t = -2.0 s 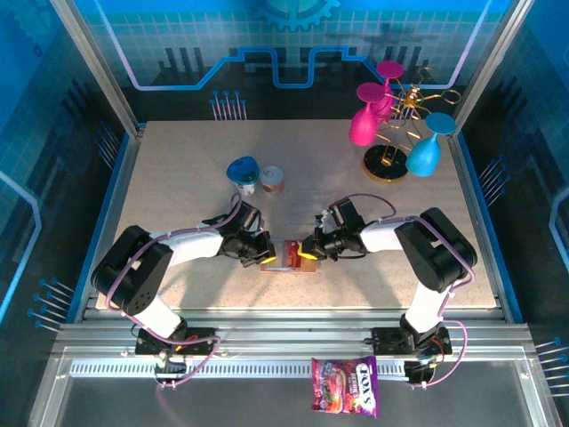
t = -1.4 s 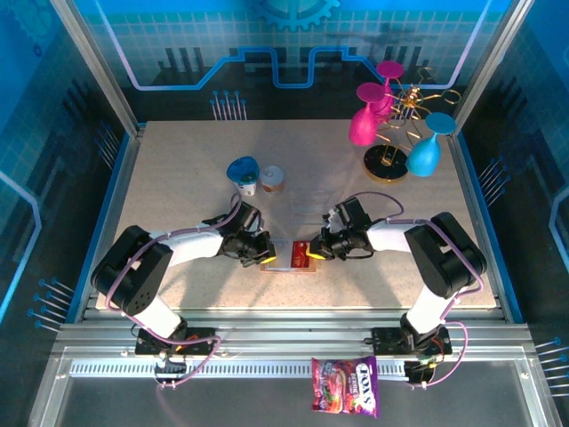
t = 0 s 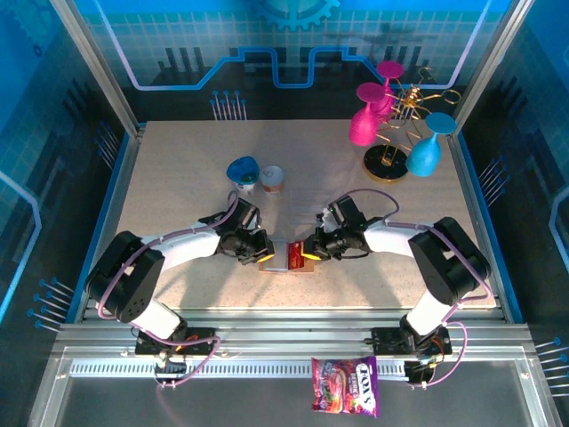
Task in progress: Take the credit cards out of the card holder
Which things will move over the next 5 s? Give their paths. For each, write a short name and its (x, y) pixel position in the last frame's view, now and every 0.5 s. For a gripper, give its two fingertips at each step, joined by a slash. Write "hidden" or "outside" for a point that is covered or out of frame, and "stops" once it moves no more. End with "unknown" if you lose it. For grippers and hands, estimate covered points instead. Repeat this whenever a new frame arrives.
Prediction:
red credit card: (297, 255) (298, 251) (299, 246) (300, 241) (303, 220) (307, 205) (308, 202) (309, 209) stops
robot's left gripper: (270, 256)/(273, 254) (270, 255)/(273, 254) (270, 254)/(272, 253) (267, 246)/(269, 245) (257, 240)/(259, 238) stops
robot's right gripper: (302, 253)/(305, 254) (303, 254)/(305, 255) (304, 252)/(305, 252) (306, 241)/(306, 241) (309, 215)/(310, 215) (312, 199)/(312, 198) (310, 198)/(310, 198) (313, 207)/(313, 207) (312, 213)/(312, 209) (312, 202)/(313, 197) (305, 208)/(307, 205)

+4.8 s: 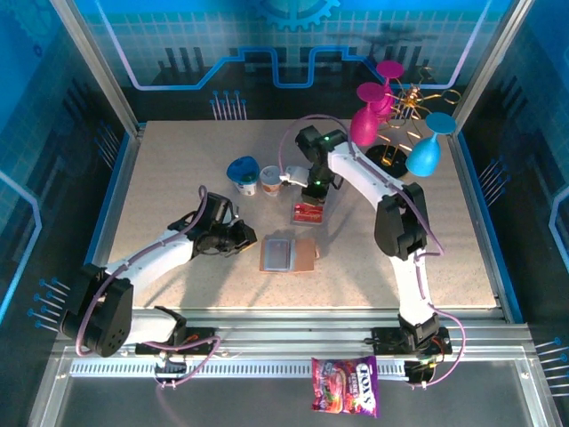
robot's left gripper: (253, 243)/(256, 241) (260, 241)/(263, 239) (261, 245)/(263, 243) (261, 253)/(262, 252) (260, 256)/(262, 255) (260, 257)/(262, 256) (260, 257)/(261, 256) (259, 256)/(262, 254) (268, 250)/(273, 246) (271, 255)/(277, 251) (272, 254)/(277, 251)
robot's right gripper: (309, 203)/(310, 201) (299, 216)/(300, 216) (277, 236)/(279, 236) (273, 244)/(278, 244) (272, 251)/(281, 252) (273, 254)/(284, 256) (275, 256)/(287, 258) (279, 256)/(290, 259) (280, 255)/(290, 259) stops

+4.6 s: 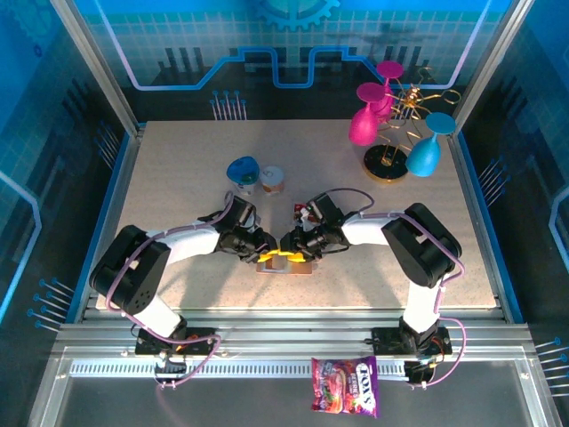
robot's left gripper: (272, 255)/(277, 251) (273, 253)/(278, 250) (280, 246)/(286, 241) (289, 250)/(301, 243) (295, 253)/(309, 246) (297, 255)/(312, 248) (291, 247)/(304, 239) (269, 244)/(280, 236) (265, 250)/(271, 246) (267, 254)/(270, 252) (267, 254)/(270, 252)
robot's right gripper: (280, 253)/(288, 257) (281, 248)/(289, 253) (289, 235)/(296, 240) (303, 235)/(312, 241) (312, 237)/(321, 243) (310, 236)/(320, 241) (307, 231)/(316, 237) (293, 234)/(302, 238) (280, 247)/(289, 250) (277, 251)/(285, 254) (277, 253)/(285, 257)

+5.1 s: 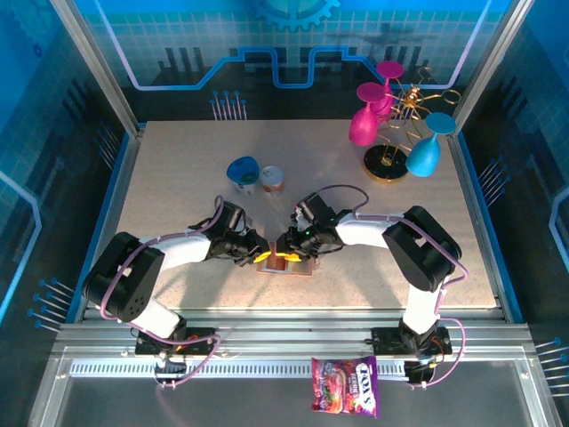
red credit card: (276, 256) (280, 257) (281, 257) (281, 257) (281, 257) (281, 257) (281, 257) (281, 257) (283, 257) (289, 258) (293, 259)
robot's right gripper: (277, 254)/(285, 257) (280, 255)/(289, 258) (282, 250)/(291, 254) (285, 253)/(294, 257) (285, 255)/(293, 258) (285, 256)/(291, 259) (287, 258)/(292, 260) (288, 258)/(291, 260) (291, 259)/(293, 260) (299, 259)/(300, 260) (304, 262)/(305, 262)

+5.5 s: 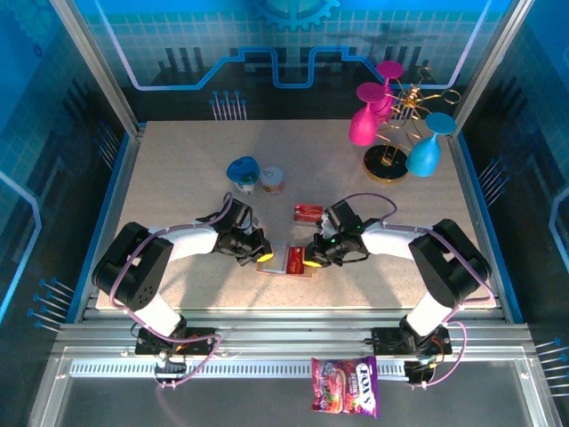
red credit card: (296, 261) (294, 259) (291, 255) (289, 251) (289, 246) (293, 239) (306, 227) (311, 219) (310, 212) (310, 209) (310, 205)
robot's left gripper: (271, 256)/(272, 255) (271, 255)/(271, 255) (267, 255)/(271, 252) (257, 254)/(266, 249) (253, 260)/(264, 254) stops
robot's right gripper: (304, 261)/(306, 262) (301, 257)/(303, 258) (296, 252)/(297, 253) (294, 251)/(294, 251) (293, 248)/(293, 249) (296, 232)/(297, 232) (313, 226)/(313, 226) (316, 219)/(316, 218) (313, 210)/(313, 210) (311, 201)/(311, 201) (312, 199)/(313, 198)

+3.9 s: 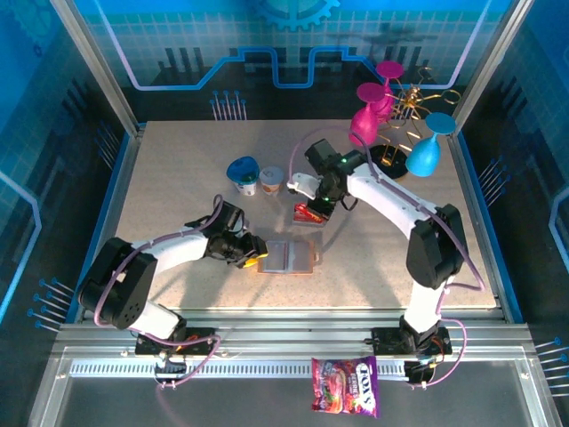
robot's right gripper: (314, 212)/(314, 211) (311, 203)/(312, 203) (312, 199)/(312, 198) (312, 199)/(312, 199) (311, 204)/(311, 203) (309, 204)/(310, 200) (310, 204)/(312, 199) (298, 216)/(302, 212) (286, 232)/(288, 232) (277, 246)/(280, 246) (275, 254)/(283, 255)

